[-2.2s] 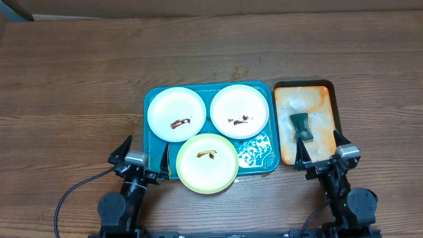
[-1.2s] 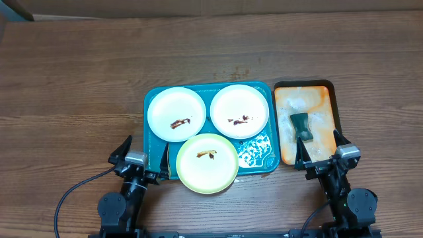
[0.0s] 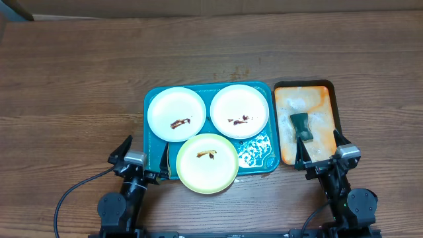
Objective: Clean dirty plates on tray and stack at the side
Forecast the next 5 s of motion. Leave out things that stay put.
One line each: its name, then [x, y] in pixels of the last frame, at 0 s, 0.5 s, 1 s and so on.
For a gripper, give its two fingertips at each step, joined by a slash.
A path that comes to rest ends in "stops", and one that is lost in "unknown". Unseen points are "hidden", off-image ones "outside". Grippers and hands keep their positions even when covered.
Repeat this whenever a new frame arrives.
robot's left gripper: [133, 137]/[167, 143] [129, 148]/[163, 150] [131, 153]/[166, 153] [140, 159]/[172, 152] [162, 170]/[188, 166] [178, 172]/[180, 172] [180, 165]/[180, 165] stops
robot's right gripper: [300, 139]/[335, 132] [302, 142]/[333, 140] [305, 139]/[339, 142] [297, 127]/[330, 132] [297, 127]/[330, 132] [297, 127]/[330, 132] [298, 124]/[325, 128] [293, 117]/[315, 118] [294, 128]/[310, 128] [300, 128]/[304, 129] [295, 126]/[310, 127]

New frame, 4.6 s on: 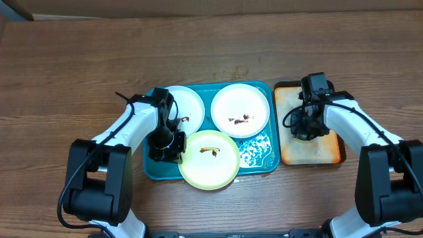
green and yellow sponge: [302, 128] [302, 128] [302, 129] [302, 131] [305, 122] [299, 121] [286, 114] [298, 102] [302, 100] [266, 116] [224, 135]
robot's right gripper: [296, 128]/[308, 129] [296, 124]/[310, 125] [297, 127]/[307, 129] [304, 132]/[304, 132] [306, 119]/[306, 119] [298, 117]/[298, 117] [285, 111]/[285, 111] [302, 102]/[302, 102] [300, 100]/[300, 100] [290, 117]/[290, 117] [222, 137]/[222, 137]

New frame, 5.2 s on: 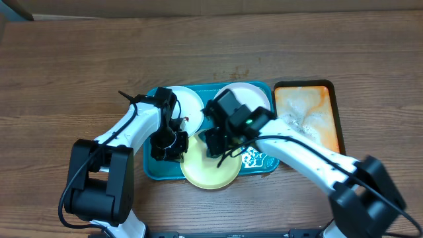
yellow-green plate: [211, 159] [211, 159] [211, 159] [209, 159] [206, 159] [197, 160] [193, 146] [191, 138] [199, 130] [200, 126] [199, 126]
green and yellow sponge: [210, 141] [200, 141] [200, 145] [216, 143] [237, 139] [278, 123] [306, 117] [310, 117] stops
robot's left gripper: [182, 162]/[182, 162] [182, 162]/[182, 162] [182, 162]/[182, 162] [183, 162]/[183, 162] [176, 160]/[177, 160] [169, 158]/[169, 158] [163, 143]/[163, 143] [166, 138]/[166, 138] [179, 129]/[179, 129] [181, 125]/[181, 125] [181, 125]/[181, 125]
robot's right gripper: [210, 144]/[210, 144] [201, 142]/[201, 142] [201, 148]/[201, 148] [227, 148]/[228, 148] [235, 133]/[235, 133] [280, 122]/[280, 122] [313, 115]/[313, 115] stops

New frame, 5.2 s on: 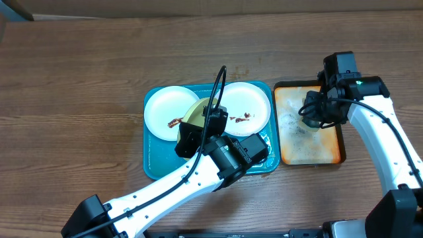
yellow-green plate: [199, 126] [185, 124] [151, 119] [103, 118] [92, 127] stops
pale blue-white plate: [174, 113] [174, 113] [174, 113] [174, 113] [174, 113] [174, 113] [174, 113] [174, 113] [177, 115] [183, 116] [183, 132]
robot's left gripper: [180, 125]/[180, 125] [164, 128]/[164, 128] [119, 122]/[119, 122] [71, 133]/[71, 133] [65, 145]/[71, 138] [105, 107]/[119, 99] [146, 83]/[168, 86] [148, 96]/[167, 98] [150, 100]/[166, 102] [157, 114]/[158, 114] [153, 142]/[153, 142]

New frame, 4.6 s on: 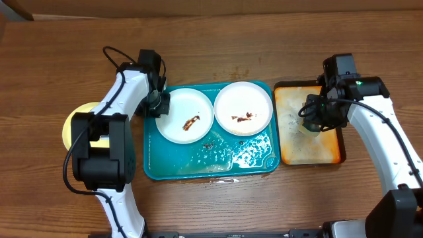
pale blue-white plate: [184, 116] [182, 136] [183, 141] [183, 142] [184, 141] [184, 141] [186, 141] [187, 140] [192, 139] [197, 137] [201, 136]
pinkish-white plate: [243, 108] [243, 108] [243, 108] [243, 108] [243, 108] [243, 108] [243, 108] [243, 108] [245, 106] [247, 103] [249, 100]
green and yellow sponge: [309, 122] [310, 118] [304, 126] [299, 122] [279, 117] [216, 131] [195, 140] [187, 147] [198, 143] [208, 138] [216, 134]
robot's left gripper: [157, 117]/[157, 117] [152, 145]/[152, 145] [153, 149]/[153, 149] [154, 150]/[154, 150] [154, 149]/[154, 149] [156, 149]/[156, 149] [156, 149]/[156, 149] [156, 149]/[156, 149] [156, 149]/[156, 149] [154, 144]/[170, 139] [164, 147]/[164, 147]
robot's right gripper: [312, 118]/[312, 118] [312, 114]/[312, 114] [305, 127]/[305, 127] [299, 123]/[299, 123] [288, 115]/[288, 115] [211, 131]/[211, 131] [185, 142]/[185, 142] [189, 147]/[189, 147] [206, 131]/[206, 131] [218, 133]/[218, 133] [218, 133]/[218, 133]

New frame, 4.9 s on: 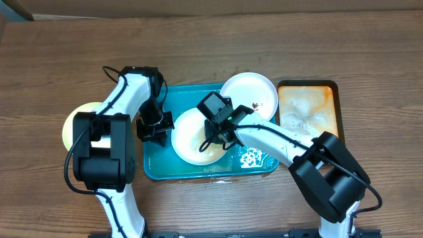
pale blue-white plate: [201, 136] [202, 138] [204, 139] [205, 141] [203, 139] [189, 129] [166, 114] [171, 107] [183, 106] [177, 108] [139, 114]
green and yellow sponge: [216, 134] [216, 135] [217, 136] [221, 138] [229, 137] [250, 127] [291, 115] [310, 115] [312, 120] stops
robot's left gripper: [164, 146]/[164, 146] [169, 137]/[175, 136] [172, 137]/[182, 135] [177, 142]/[177, 142] [176, 144]/[176, 144] [163, 136]/[163, 136] [135, 123]/[135, 123] [144, 112]/[144, 112] [166, 104]/[166, 104] [164, 104]/[164, 104] [113, 124]/[113, 124]
robot's right gripper: [218, 133]/[218, 133] [219, 134]/[219, 134] [221, 136]/[221, 136] [228, 142]/[228, 142] [231, 139]/[231, 139] [246, 127]/[246, 127] [296, 112]/[296, 112] [315, 109]/[315, 109] [315, 116]/[315, 116] stops

